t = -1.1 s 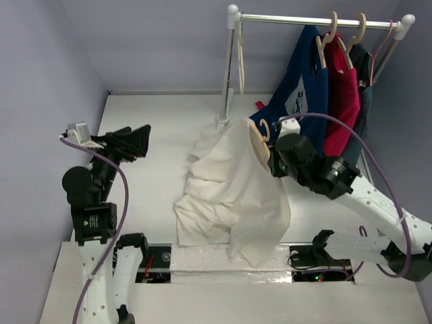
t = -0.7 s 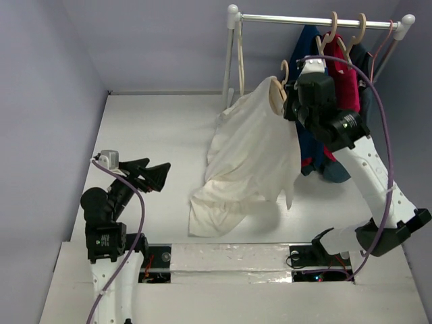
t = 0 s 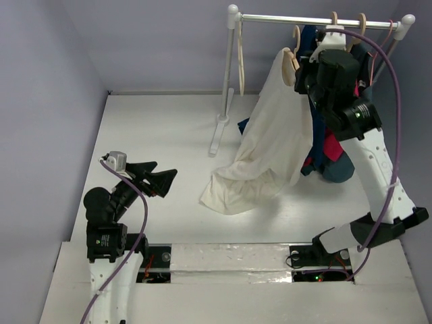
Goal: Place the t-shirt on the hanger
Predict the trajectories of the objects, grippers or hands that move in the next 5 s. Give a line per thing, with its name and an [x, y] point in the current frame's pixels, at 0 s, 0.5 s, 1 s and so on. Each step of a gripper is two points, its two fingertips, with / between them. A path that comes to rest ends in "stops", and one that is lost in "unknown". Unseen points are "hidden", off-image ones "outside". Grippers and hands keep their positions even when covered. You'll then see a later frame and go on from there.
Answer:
white t-shirt: [269, 143] [272, 138] [259, 164] [259, 164] [259, 164] [259, 164] [259, 164] [259, 164] [257, 164] [253, 162] [252, 163]
wooden hanger: [290, 63] [292, 57] [262, 137] [262, 137] [262, 137] [262, 137] [262, 137] [262, 137] [261, 134] [262, 123] [263, 120]
robot's left gripper: [157, 161]/[175, 168] [157, 161]/[175, 167] [157, 161]/[175, 167] [158, 161]/[175, 166] [193, 171]/[209, 174] [212, 152]/[229, 146] [229, 139]/[238, 135] [237, 137]/[242, 135] [239, 133]/[239, 133] [248, 109]/[248, 109] [259, 111]/[259, 111]
robot's right gripper: [302, 69]/[305, 70] [303, 53]/[306, 53] [300, 53]/[300, 53] [257, 153]/[263, 152] [255, 145]/[263, 144] [271, 148]/[278, 148] [267, 161]/[273, 161] [265, 163]/[271, 162] [264, 165]/[275, 164] [259, 149]/[272, 148] [247, 149]/[259, 148]

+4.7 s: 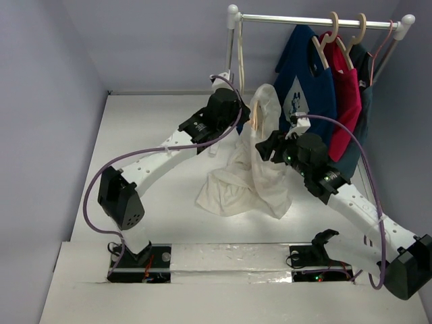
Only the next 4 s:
white t-shirt: [252, 163] [252, 163] [250, 157] [250, 151] [260, 132] [265, 118] [264, 116] stops
wooden hanger: [259, 122] [266, 119] [262, 106] [264, 94] [286, 65] [294, 43] [291, 40] [286, 42] [285, 43]
robot's left gripper: [249, 110]/[249, 110] [263, 112]/[263, 112] [259, 99]/[268, 98] [186, 89]/[210, 89] [165, 146]/[188, 147] [157, 165]/[179, 166] [159, 165]/[182, 166] [159, 165]/[182, 166] [157, 157]/[179, 159]
robot's right gripper: [256, 144]/[269, 143] [252, 149]/[258, 149] [255, 141]/[256, 141] [255, 122]/[256, 123] [279, 88]/[280, 88] [285, 61]/[285, 62] [280, 57]/[280, 58] [282, 60]/[286, 69] [305, 87]/[318, 88]

